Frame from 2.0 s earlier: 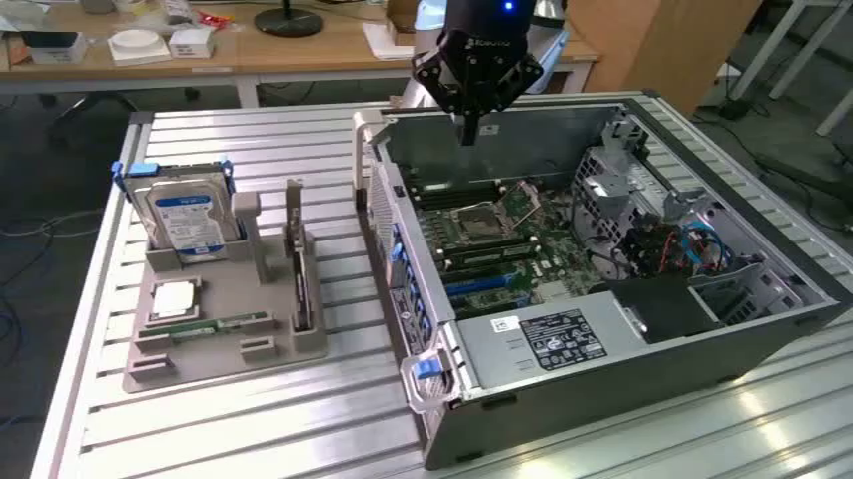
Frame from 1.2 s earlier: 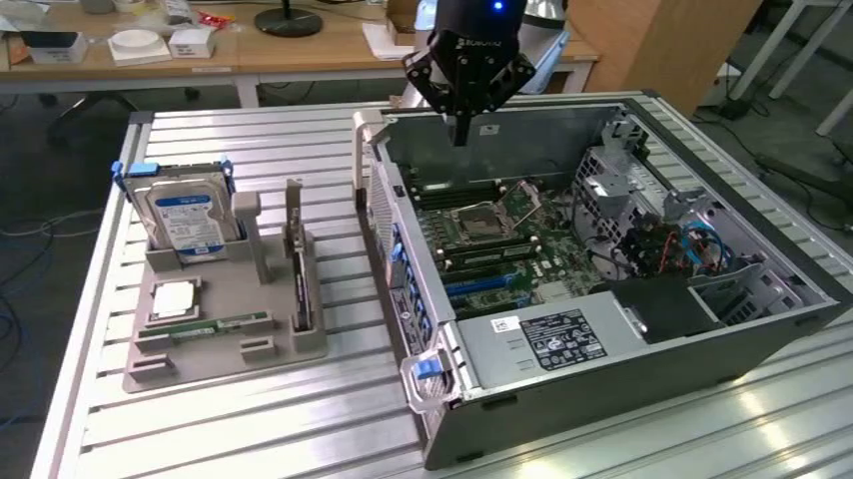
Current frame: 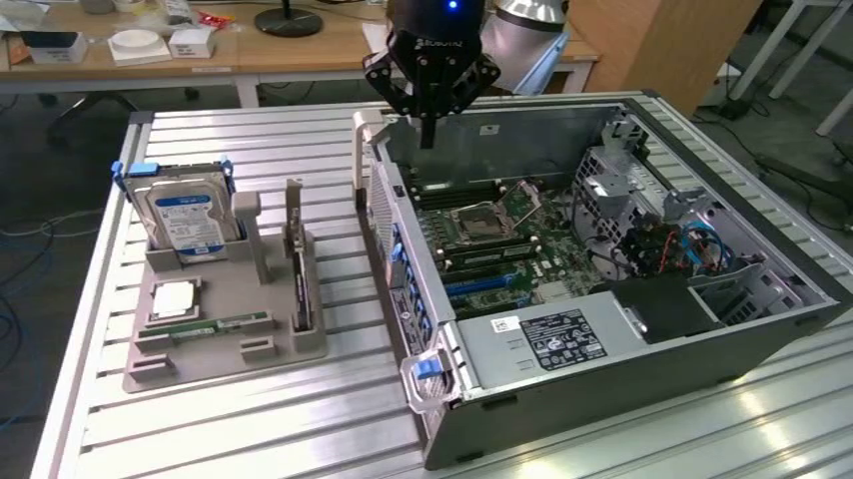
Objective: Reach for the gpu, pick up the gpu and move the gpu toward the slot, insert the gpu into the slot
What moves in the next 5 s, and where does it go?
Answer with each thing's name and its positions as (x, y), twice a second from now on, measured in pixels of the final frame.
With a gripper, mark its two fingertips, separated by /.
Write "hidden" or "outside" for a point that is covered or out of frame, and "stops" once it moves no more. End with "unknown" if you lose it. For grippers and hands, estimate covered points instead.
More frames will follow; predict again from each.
gripper: (423, 146)/(423, 146) (415, 147)/(414, 147) (411, 147)/(411, 147) (407, 148)/(406, 148) (402, 148)/(402, 148) (398, 148)/(398, 148) (394, 149)/(394, 149) (390, 149)/(389, 149) (385, 150)/(385, 150) (380, 150)/(380, 150) (376, 150)/(375, 150)

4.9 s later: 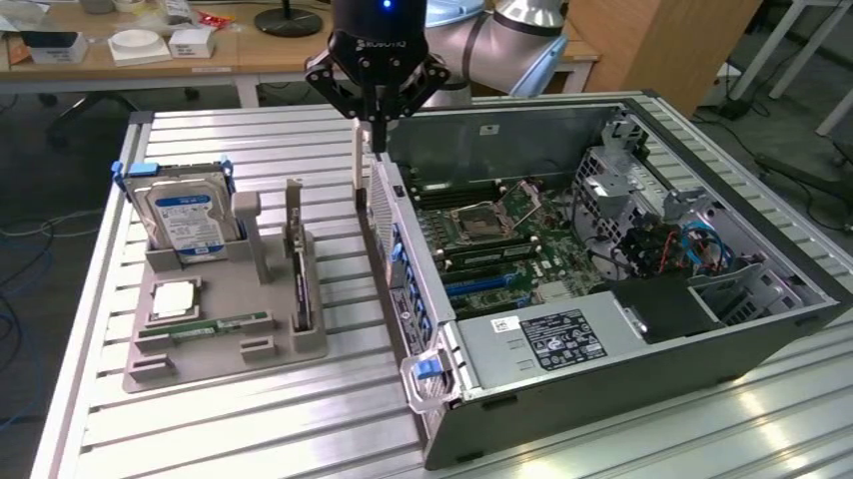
gripper: (376, 150)/(376, 150) (372, 151)/(371, 151) (365, 151)/(365, 151) (360, 152)/(359, 152) (354, 152)/(354, 152) (349, 153)/(349, 153) (344, 153)/(344, 153) (339, 154)/(339, 154) (334, 154)/(333, 154) (328, 155)/(328, 155) (323, 155)/(322, 155)

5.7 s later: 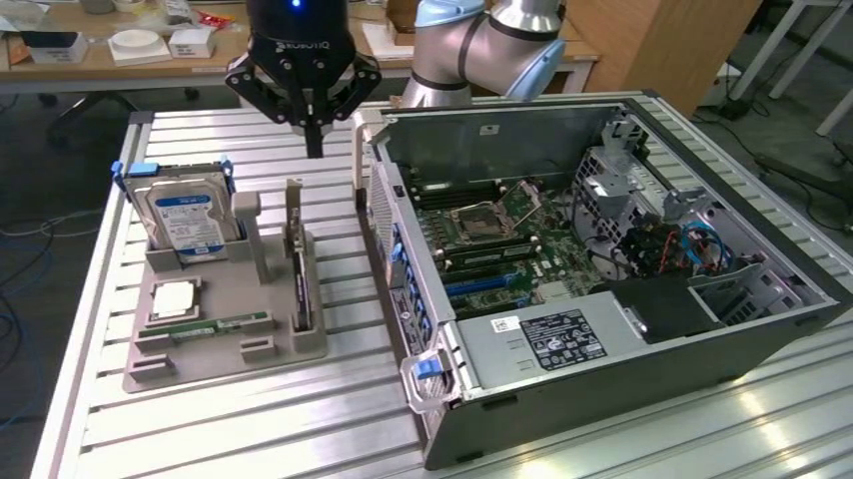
gripper: (315, 156)/(315, 156) (310, 157)/(309, 157) (302, 157)/(302, 157) (296, 158)/(296, 158) (290, 159)/(290, 159) (283, 159)/(283, 159) (280, 160)/(280, 160) (276, 160)/(276, 160) stops

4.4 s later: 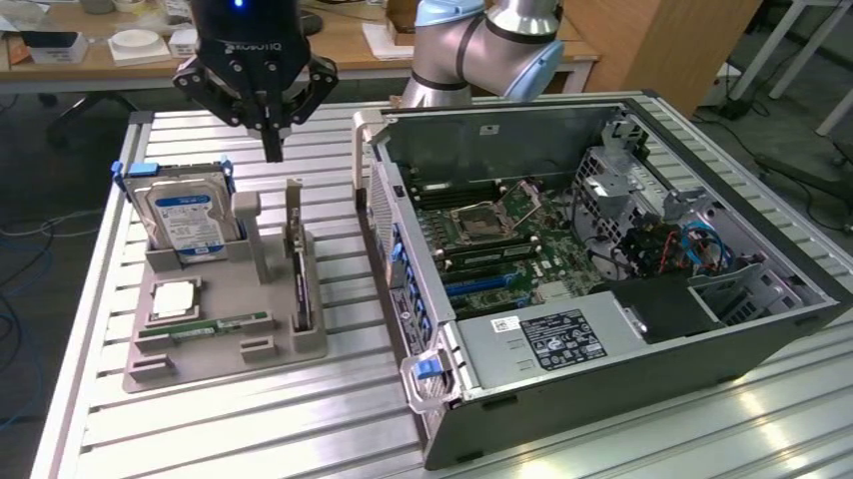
gripper: (275, 160)/(275, 160) (277, 164)/(275, 164) (287, 166)/(265, 167) (297, 168)/(255, 170) (303, 167)/(249, 170) (302, 167)/(248, 173) (303, 170)/(250, 177) (305, 175)/(253, 182) stops

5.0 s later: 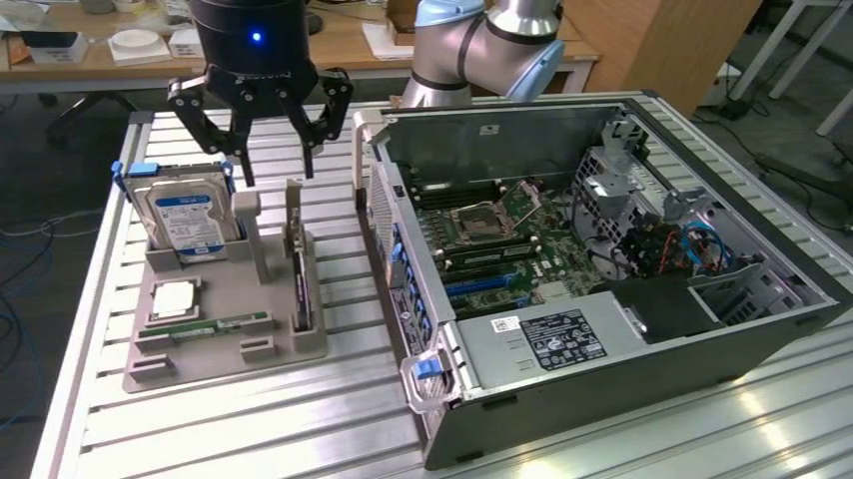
gripper: (306, 177)/(254, 184) (306, 178)/(254, 185) (306, 180)/(254, 187) (306, 181)/(254, 188) (306, 183)/(254, 190) (306, 184)/(254, 192) (306, 186)/(255, 193) (306, 187)/(255, 195) (307, 190)/(255, 197) stops

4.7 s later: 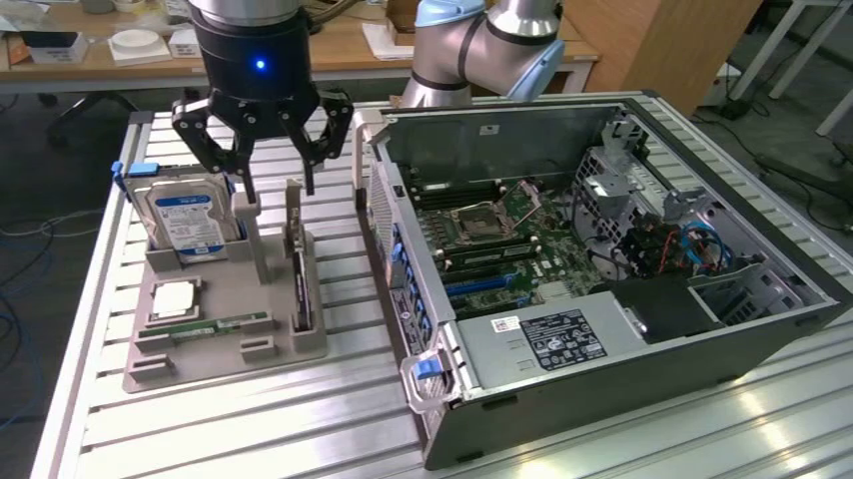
gripper: (307, 193)/(255, 201) (307, 197)/(256, 204) (308, 200)/(257, 208) (308, 204)/(257, 212) (312, 206)/(262, 214) (314, 207)/(264, 215) (316, 209)/(266, 217) (317, 210)/(267, 218) stops

